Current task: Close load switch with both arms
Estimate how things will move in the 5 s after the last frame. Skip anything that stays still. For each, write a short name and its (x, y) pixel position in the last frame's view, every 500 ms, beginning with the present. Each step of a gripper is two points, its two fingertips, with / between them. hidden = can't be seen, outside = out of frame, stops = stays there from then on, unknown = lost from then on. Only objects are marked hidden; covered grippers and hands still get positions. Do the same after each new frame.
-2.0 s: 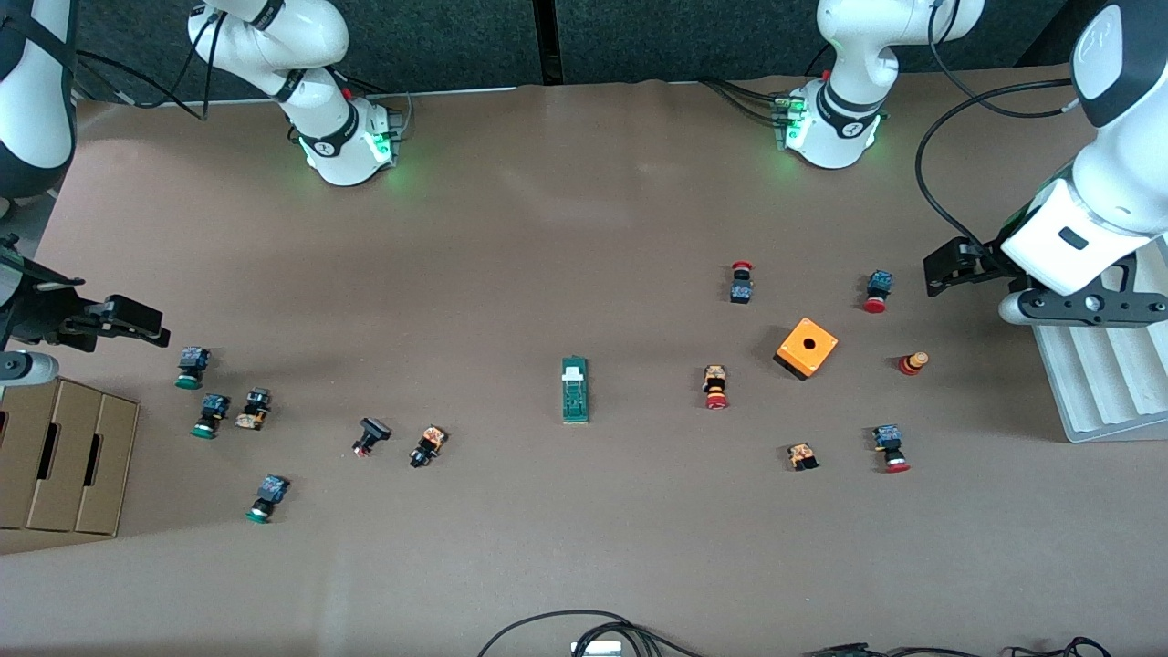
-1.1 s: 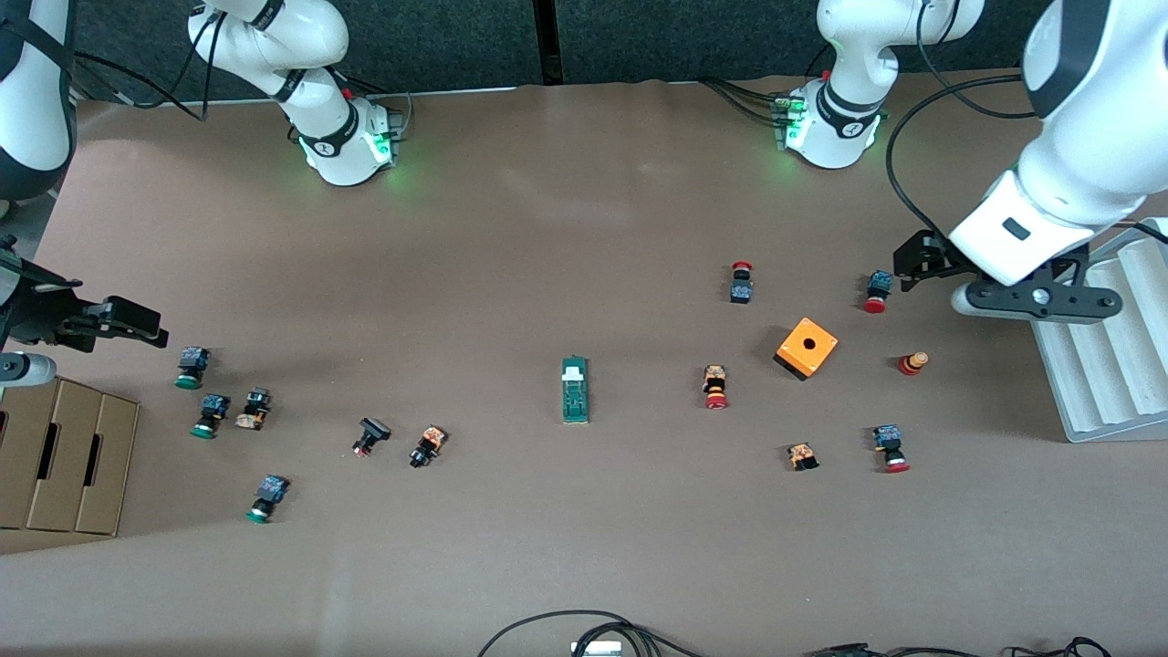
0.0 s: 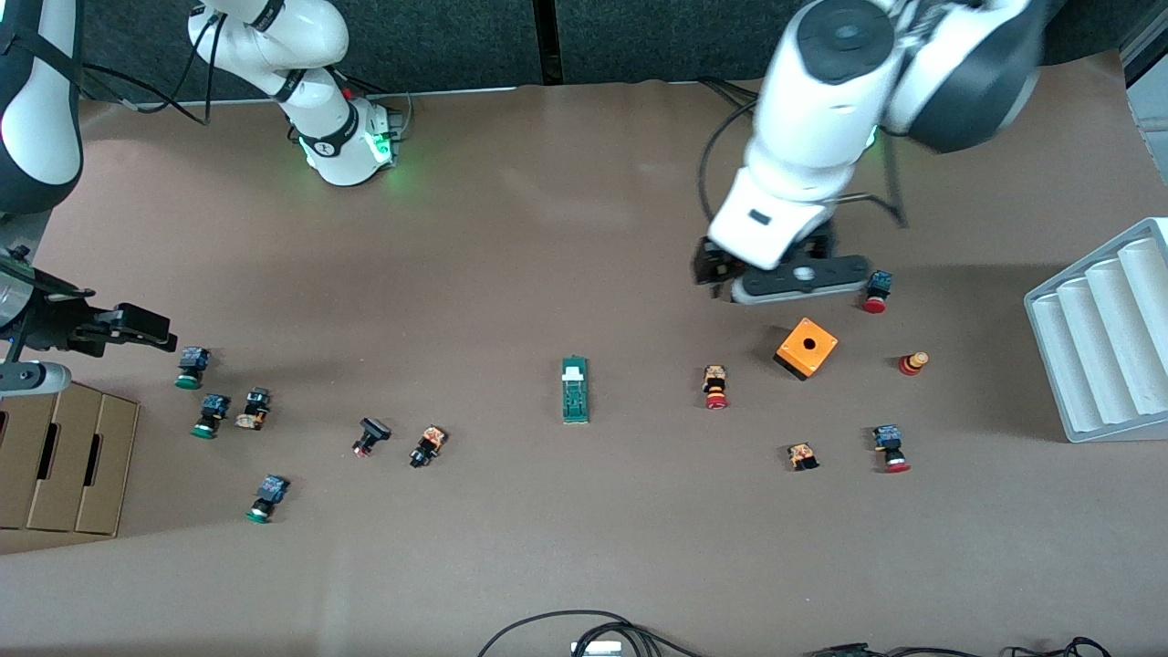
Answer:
robot's left gripper: (713, 295)/(782, 285) (584, 345)/(645, 335) (540, 363)/(592, 351) (545, 357)/(592, 351) (554, 363)/(598, 359) (557, 368)/(598, 364) (561, 366)/(596, 364) (559, 368)/(592, 367) stops
robot's right gripper: (106, 350)/(172, 346) (112, 353)/(177, 349) (127, 362)/(190, 355) (135, 370)/(190, 360) (141, 369)/(196, 362) (140, 373)/(205, 361) (129, 372)/(193, 363) (141, 380)/(202, 371) (204, 405)/(263, 388) (304, 422)/(358, 393) (384, 447)/(417, 398)

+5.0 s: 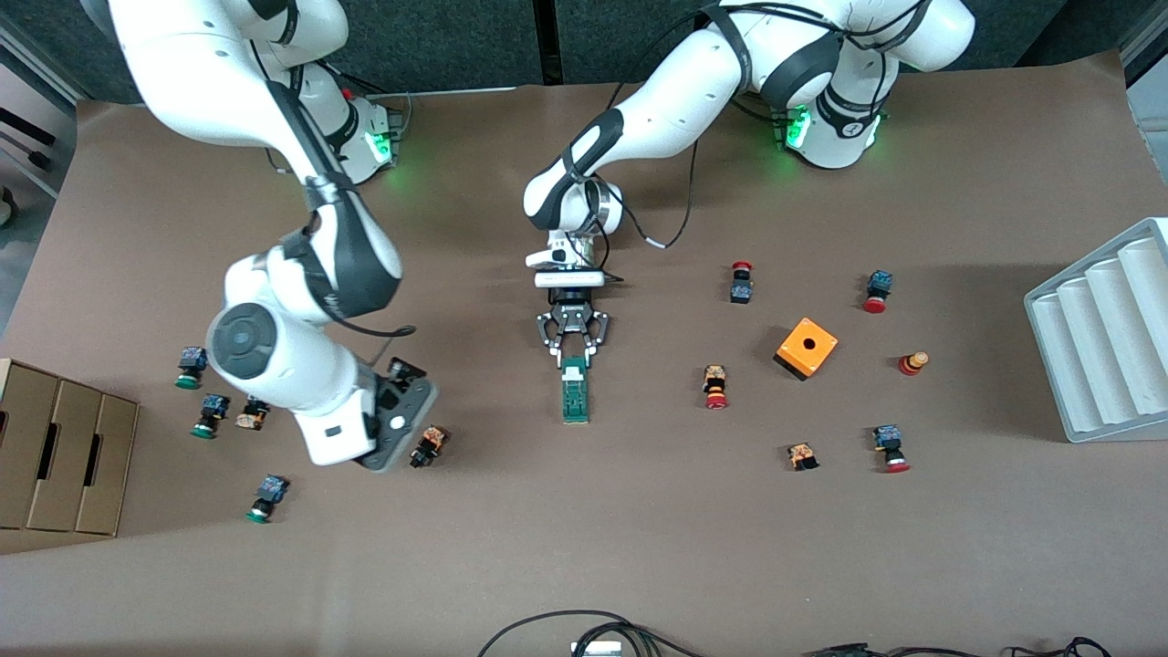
robot's right gripper: (389, 448)/(421, 398) (459, 446)/(482, 397) (498, 436)/(515, 388) (535, 422)/(547, 376) (556, 420)/(565, 375) (568, 417)/(575, 374) (571, 415)/(578, 372) (570, 411)/(577, 368) (565, 406)/(571, 363) stops

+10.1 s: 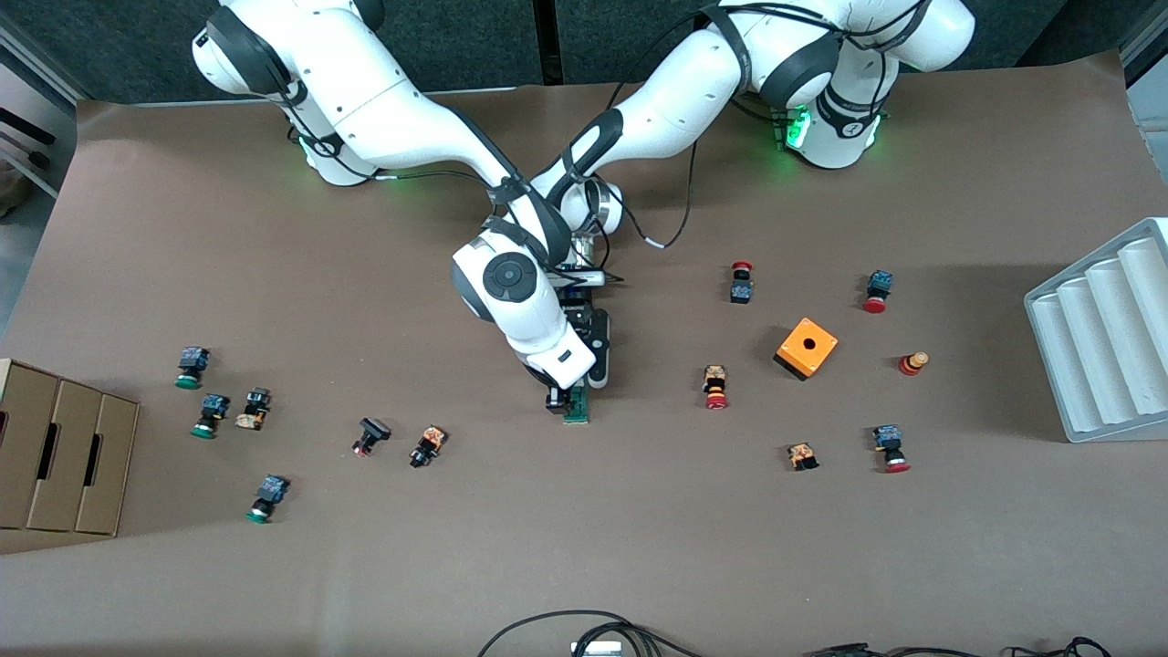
robot's right gripper: (569, 407)/(571, 376) (571, 403)/(572, 381) (572, 402)/(573, 383) (575, 404)/(576, 386) (575, 405)/(576, 388) (576, 406)/(577, 390) (576, 411)/(577, 396) stops

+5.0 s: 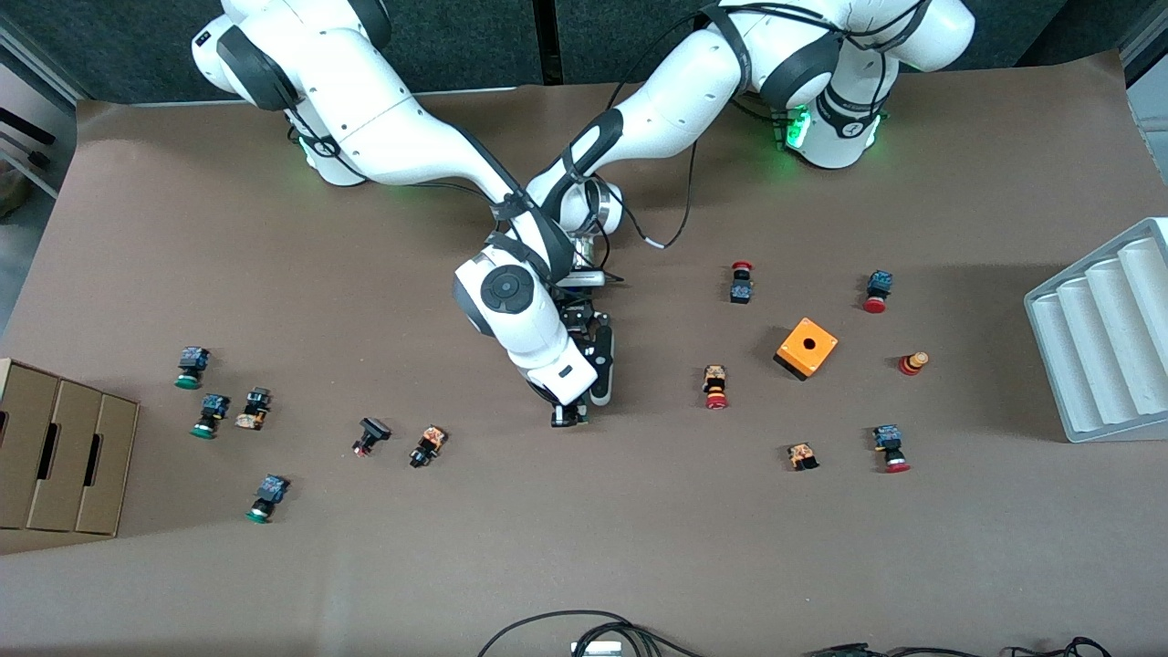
robot's left gripper: (563, 371)/(587, 370) (563, 371)/(587, 370) (563, 371)/(587, 371) (563, 371)/(587, 371) (563, 371)/(587, 370) (563, 371)/(587, 370) (563, 371)/(587, 370) (563, 371)/(587, 370) (551, 367)/(596, 366) (550, 366)/(595, 359) (549, 349)/(594, 341)
robot's right gripper: (577, 420)/(579, 405) (577, 421)/(579, 407) (577, 425)/(579, 410) (578, 427)/(579, 412) (578, 444)/(584, 411) (578, 445)/(591, 397) (578, 423)/(606, 375) (563, 409)/(605, 363) (487, 417)/(541, 377) (399, 409)/(459, 374) (322, 410)/(385, 383)

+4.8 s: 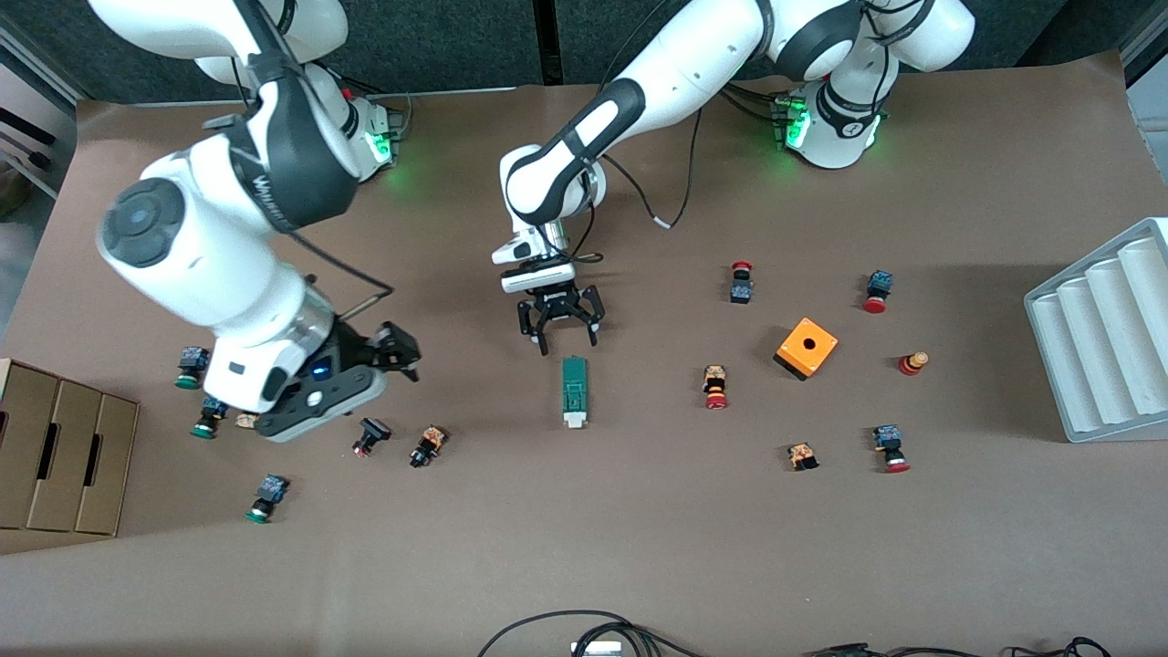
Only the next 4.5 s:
robot's left gripper: (548, 356)/(594, 348) (550, 334)/(593, 330) (577, 327)/(623, 334) (615, 323)/(672, 339) (730, 316)/(798, 326) (872, 318)/(944, 317) (924, 299)/(996, 293) (962, 275)/(1034, 268) (946, 271)/(1020, 266) (945, 272)/(1020, 266)
robot's right gripper: (351, 408)/(413, 377) (253, 413)/(315, 394) (131, 405)/(199, 397) (96, 400)/(168, 394) (103, 383)/(171, 381) (60, 365)/(128, 368) (74, 350)/(140, 353) (86, 350)/(152, 351) (109, 349)/(175, 349) (117, 339)/(182, 339)

